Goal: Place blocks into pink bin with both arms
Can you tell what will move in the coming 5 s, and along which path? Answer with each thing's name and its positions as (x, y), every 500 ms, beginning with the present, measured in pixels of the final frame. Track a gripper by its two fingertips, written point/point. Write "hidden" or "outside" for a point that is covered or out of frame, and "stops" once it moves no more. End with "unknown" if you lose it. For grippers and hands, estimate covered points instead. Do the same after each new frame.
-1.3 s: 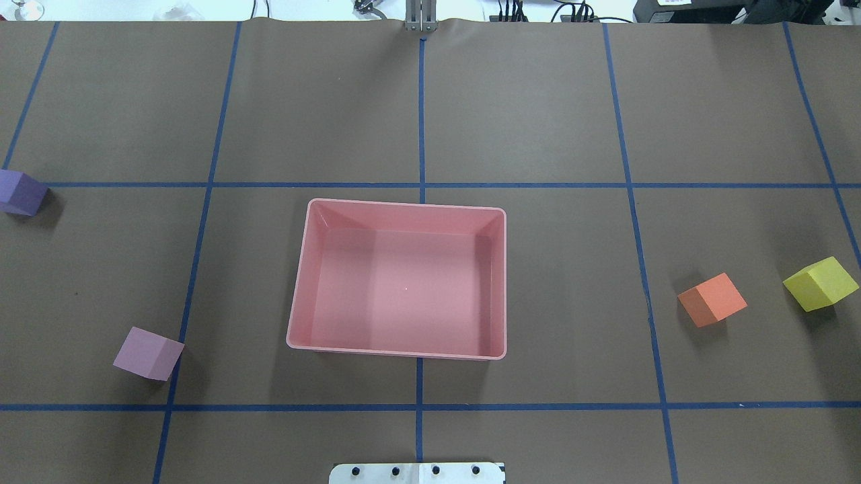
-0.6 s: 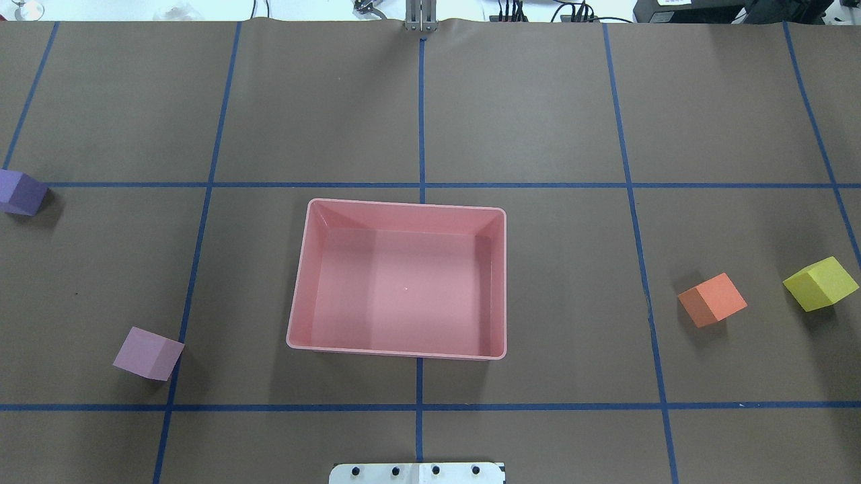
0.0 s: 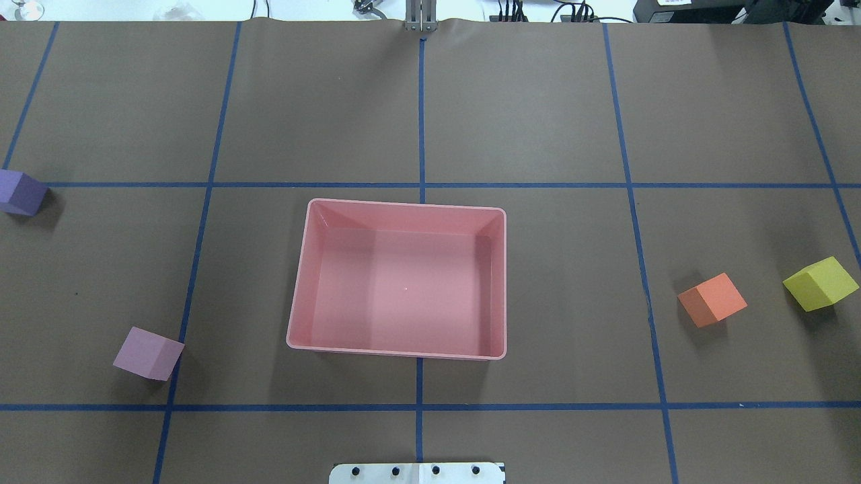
purple block: (22, 192) (22, 192) (22, 192) (22, 192) (22, 194) (31, 191) (69, 176) (107, 161) (170, 155) (329, 211) (361, 255)
robot's left gripper: outside outside outside outside outside/(25, 184) outside/(40, 195) (10, 185)/(39, 192) (40, 156)/(69, 163) (161, 148)/(193, 148) (324, 203)/(359, 201) (364, 246)/(411, 247)

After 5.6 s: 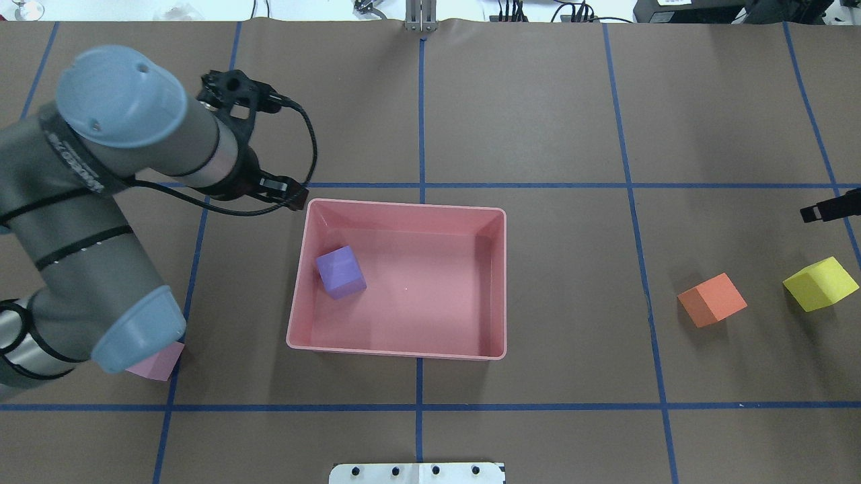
orange block: (712, 300) (712, 300) (712, 300) (710, 299) (709, 297) (652, 271) (582, 240) (521, 244) (466, 276) (460, 290) (460, 290)
robot's left gripper: (242, 189)/(297, 205) (198, 169)/(254, 187) (199, 168)/(255, 187) (200, 169)/(255, 187) (200, 169)/(255, 187) (188, 163)/(244, 183) (106, 162)/(156, 187) (59, 196)/(105, 222) (62, 203)/(109, 226) (83, 238)/(129, 256) (108, 273)/(156, 290)
robot's right gripper: (804, 216)/(846, 204) (731, 256)/(774, 240) (695, 291)/(737, 273) (695, 310)/(737, 292) (694, 311)/(727, 296) (664, 289)/(693, 281) (581, 240)/(616, 240) (470, 230)/(509, 238) (420, 238)/(474, 252) (451, 198)/(513, 211) (543, 148)/(606, 151)

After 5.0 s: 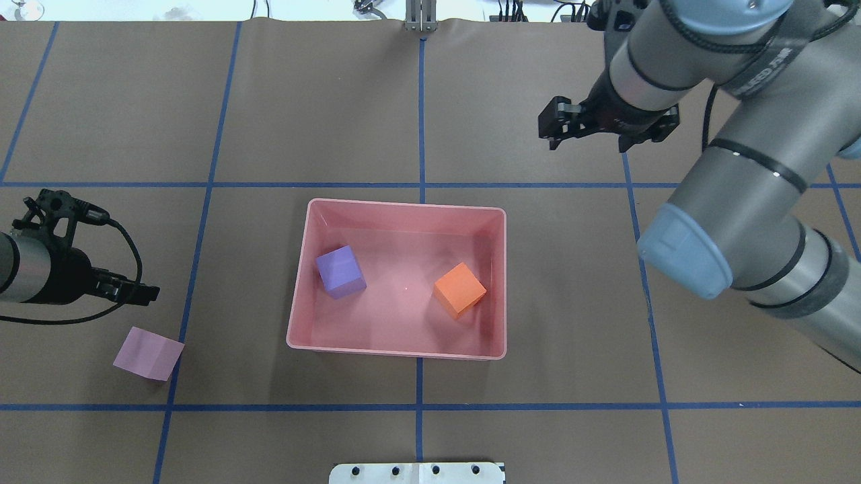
light pink block: (148, 354) (148, 354) (148, 354) (153, 355) (171, 347) (235, 312) (331, 267) (395, 292) (406, 311) stops
robot's left gripper: (108, 275)/(155, 292) (117, 311)/(165, 328) (124, 333)/(172, 350) (134, 351)/(181, 367) (158, 352)/(189, 362) (213, 309)/(246, 317) (320, 271)/(357, 275) (349, 254)/(407, 259) stops
robot's right gripper: (549, 146)/(612, 149) (632, 125)/(694, 121) (648, 125)/(710, 121) (662, 133)/(721, 128) (724, 133)/(781, 123) (822, 149)/outside outside outside (846, 258)/outside (822, 280)/outside (807, 290)/(848, 273)

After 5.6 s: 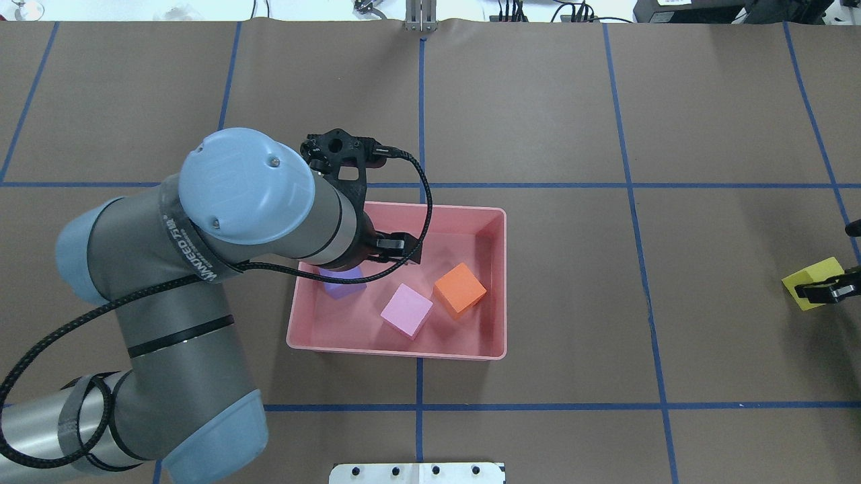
yellow block: (818, 284) (744, 246) (671, 209) (587, 180) (480, 213) (439, 243) (415, 262) (416, 265) stops
robot's left gripper: (342, 251)/(403, 258) (234, 200)/(291, 221) (79, 150)/(130, 182) outside outside outside outside outside outside outside outside
robot's right gripper: (796, 292)/(824, 281) (763, 267)/(790, 258) (690, 211)/(723, 207) (558, 176)/(596, 180) (431, 204)/(470, 217) (393, 216)/(432, 233) (384, 201)/(442, 226) (436, 136)/(499, 156) (587, 88)/(651, 94) (759, 86)/(819, 76) outside

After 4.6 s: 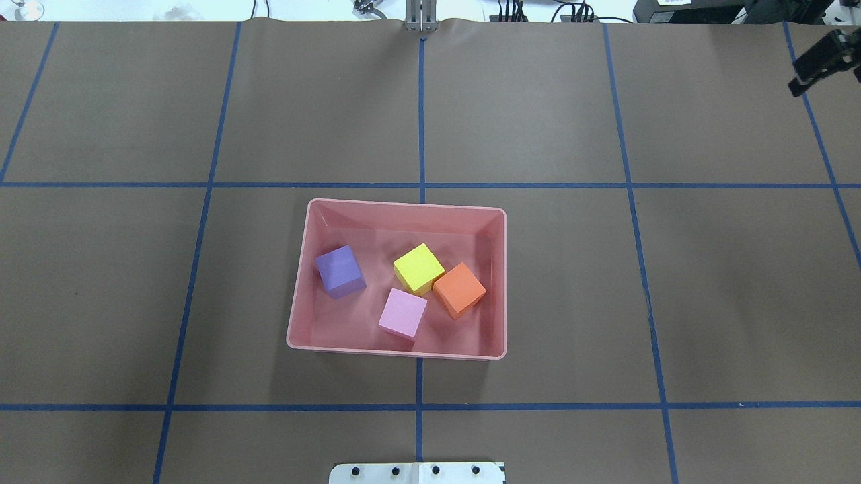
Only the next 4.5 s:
robot's right gripper: (796, 94)/(855, 81) outside outside outside outside outside outside outside stops

